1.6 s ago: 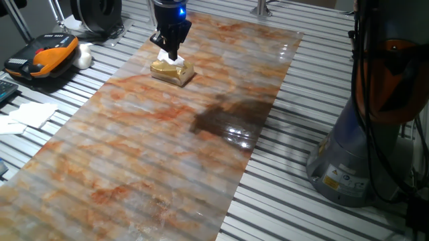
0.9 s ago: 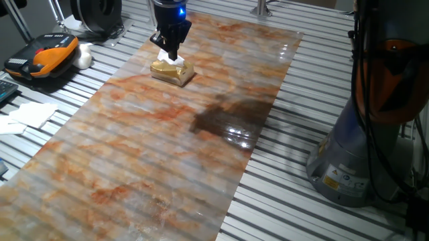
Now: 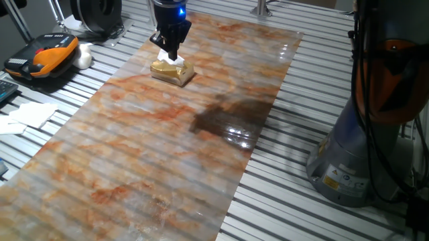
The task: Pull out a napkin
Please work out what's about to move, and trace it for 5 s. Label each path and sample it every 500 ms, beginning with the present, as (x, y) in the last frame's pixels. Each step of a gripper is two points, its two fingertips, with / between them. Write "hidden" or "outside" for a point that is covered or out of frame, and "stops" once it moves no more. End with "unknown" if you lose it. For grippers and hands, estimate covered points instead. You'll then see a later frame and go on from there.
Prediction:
black two-finger gripper: (172, 60)/(175, 59) (174, 57)/(177, 56) (176, 54)/(179, 52) (180, 51)/(182, 50) (186, 50)/(189, 48) (192, 48)/(195, 47) (193, 50)/(196, 48) (193, 51)/(196, 50) (191, 52)/(194, 50) (189, 52)/(191, 50) (188, 51)/(190, 50)

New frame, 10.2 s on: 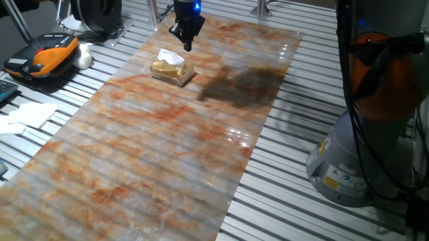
black two-finger gripper: (186, 52)/(189, 50) (186, 48)/(189, 46) (183, 44)/(186, 42) (177, 41)/(180, 40) (176, 42)/(179, 41) (175, 44)/(178, 43) (175, 46)/(178, 44) (173, 48)/(180, 45) (173, 52)/(181, 48) (172, 54)/(183, 49) (172, 57)/(184, 52)

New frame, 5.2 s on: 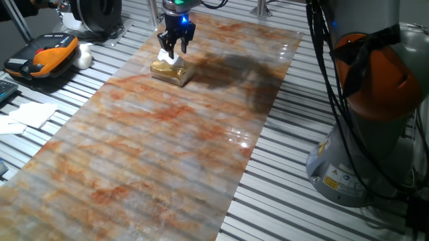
white paper napkin: (171, 59) (171, 59) (171, 59) (171, 59) (171, 59) (170, 59) (171, 59) (171, 57) (172, 52) (173, 48) (174, 45)
black two-finger gripper: (172, 58)/(184, 53) (170, 61)/(183, 56) (170, 64)/(182, 58) (171, 64)/(180, 59) (172, 64)/(177, 61) (173, 63)/(176, 62) (174, 63)/(176, 62) (174, 58)/(176, 57) (174, 51)/(177, 50) (175, 44)/(178, 43) (176, 38)/(179, 37)

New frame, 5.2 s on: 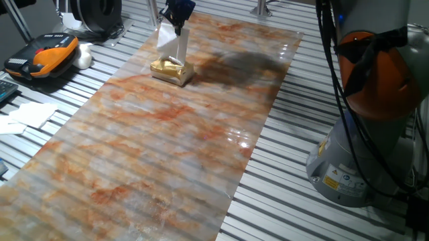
white paper napkin: (174, 44) (179, 41) (180, 39) (167, 42) (157, 47) (149, 53) (144, 58) (142, 60) (140, 62) (145, 78) (147, 104)
black two-finger gripper: (177, 35)/(180, 34) (179, 30)/(181, 29) (176, 26)/(178, 25) (162, 26)/(165, 25) (153, 30)/(155, 29) (145, 36)/(147, 34) (139, 40)/(144, 37) (137, 42)/(149, 35) (137, 44)/(152, 35) stops

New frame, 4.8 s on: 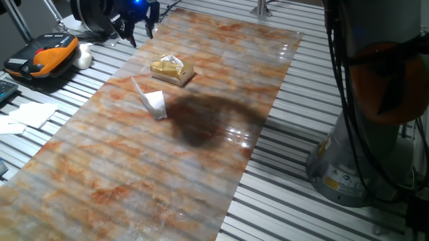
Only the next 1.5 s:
white paper napkin: (150, 101) (141, 109) stops

